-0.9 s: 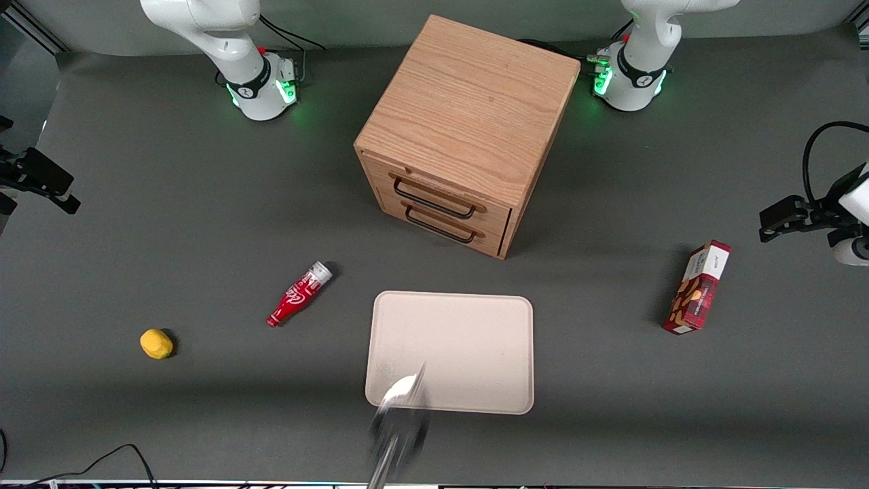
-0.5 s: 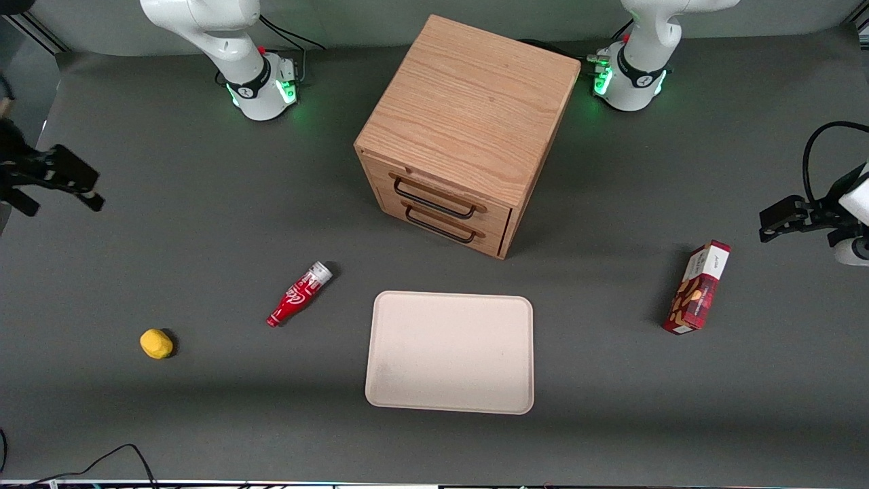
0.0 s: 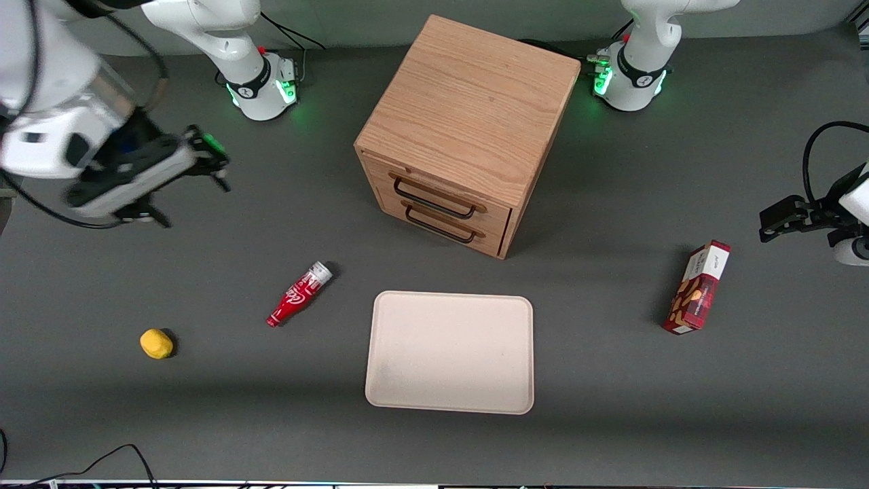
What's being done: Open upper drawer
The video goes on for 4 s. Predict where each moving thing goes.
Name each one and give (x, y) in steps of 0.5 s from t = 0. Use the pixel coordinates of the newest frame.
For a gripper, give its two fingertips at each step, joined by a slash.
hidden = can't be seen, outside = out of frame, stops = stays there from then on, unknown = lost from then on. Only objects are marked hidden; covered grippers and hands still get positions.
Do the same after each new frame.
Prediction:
wooden upper drawer with black handle: (459, 144) (459, 144) (459, 144) (459, 144) (459, 144) (453, 157) (435, 194) (417, 232) (411, 243)
left gripper: (227, 189)/(168, 225) (322, 174)/(287, 176) (388, 178)/(366, 164) (413, 189)/(393, 181) (430, 187)/(412, 181) (428, 204)/(411, 198) (401, 243)/(384, 236) (371, 277)/(354, 270) (365, 286)/(347, 278)

